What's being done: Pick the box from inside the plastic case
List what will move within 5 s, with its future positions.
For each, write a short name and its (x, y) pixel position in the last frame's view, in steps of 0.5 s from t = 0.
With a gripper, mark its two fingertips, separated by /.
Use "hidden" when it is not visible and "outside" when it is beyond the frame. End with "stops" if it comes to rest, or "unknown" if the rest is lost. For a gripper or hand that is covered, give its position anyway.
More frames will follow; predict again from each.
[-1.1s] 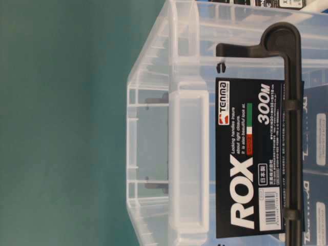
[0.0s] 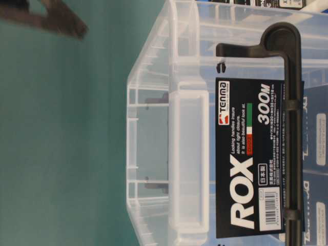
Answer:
small black box with white label: hidden hidden hidden hidden hidden hidden hidden hidden (111, 129) (49, 47) hidden
clear plastic case: (231, 131) (231, 131) (231, 131) (231, 131) (231, 131) (230, 131) (230, 135) (229, 138) (230, 135) stops
black robot gripper: (84, 35)/(82, 30) (139, 82)/(136, 76) (191, 121)/(186, 113) (230, 132)/(222, 118) (261, 147)/(250, 116) (265, 149)/(255, 124) (259, 150)/(248, 130) (252, 151)/(242, 136) (134, 142)/(126, 128) (35, 46)/(30, 31) outside

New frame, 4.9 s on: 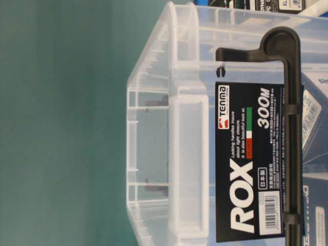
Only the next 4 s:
small black box with white label: hidden hidden hidden (272, 2) (277, 1) (289, 1) stops

